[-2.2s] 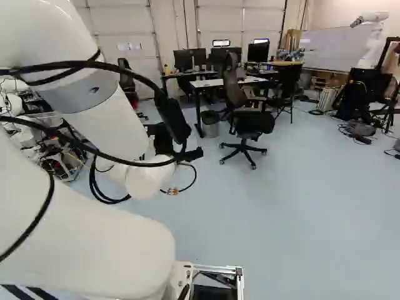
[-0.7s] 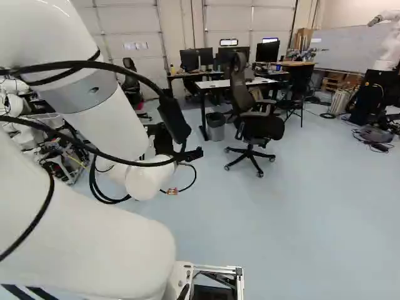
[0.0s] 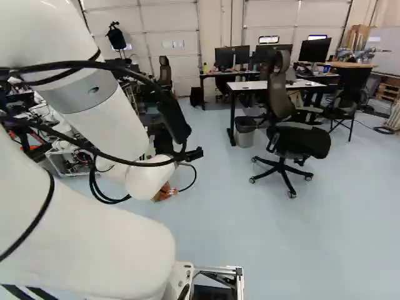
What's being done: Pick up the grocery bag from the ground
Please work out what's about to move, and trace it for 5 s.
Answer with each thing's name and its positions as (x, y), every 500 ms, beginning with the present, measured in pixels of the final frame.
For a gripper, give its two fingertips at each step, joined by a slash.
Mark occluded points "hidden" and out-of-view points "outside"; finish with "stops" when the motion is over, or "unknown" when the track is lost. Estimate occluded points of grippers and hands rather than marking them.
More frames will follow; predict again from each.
brown paper grocery bag: (157, 182) (173, 185) (189, 188) (195, 196) (195, 208) (194, 214) stops
black two-finger gripper: (157, 152)/(200, 151) (157, 152)/(200, 151) (157, 152)/(200, 151) (157, 152)/(200, 151) (157, 152)/(200, 151) (160, 152)/(201, 151) (164, 151)/(202, 151) (168, 151)/(203, 151) (171, 154)/(203, 155) (172, 161)/(202, 162) (173, 168)/(201, 168)

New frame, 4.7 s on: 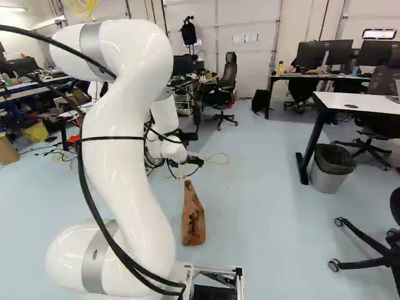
black two-finger gripper: (173, 164)/(202, 165) (174, 170)/(201, 171) (175, 176)/(200, 176) (176, 183)/(199, 182) (177, 187)/(199, 187) (178, 191)/(200, 190) (179, 194)/(200, 193) (181, 197)/(201, 196) (182, 199)/(201, 199) (184, 203)/(200, 202) (189, 206)/(195, 206)

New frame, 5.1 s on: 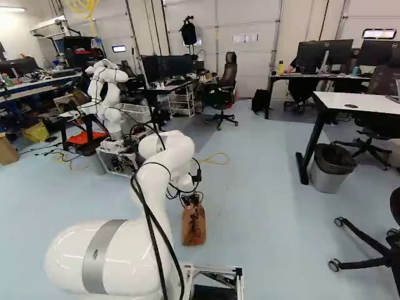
brown paper grocery bag: (194, 218) (193, 217) (192, 217) (192, 216) (191, 215) (190, 214) (189, 212) (188, 210) (187, 208) (186, 205) (185, 202)
black two-finger gripper: (190, 207)/(194, 207) (190, 206)/(193, 206) (189, 205)/(193, 204) (189, 203)/(192, 203) (188, 201)/(191, 201) (187, 199)/(190, 198) (186, 197)/(189, 196) (185, 195)/(189, 194) (184, 193)/(187, 192) (183, 190)/(186, 190) (182, 188)/(186, 187)

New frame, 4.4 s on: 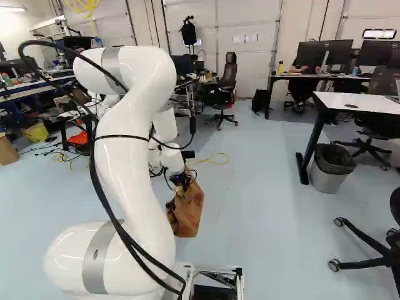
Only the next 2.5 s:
brown paper grocery bag: (186, 206) (185, 202) (184, 199) (184, 196) (185, 185) (186, 176)
black two-finger gripper: (183, 191)/(186, 190) (182, 188)/(186, 188) (182, 186)/(185, 185) (181, 184)/(185, 183) (183, 174)/(187, 173) (184, 166)/(188, 166)

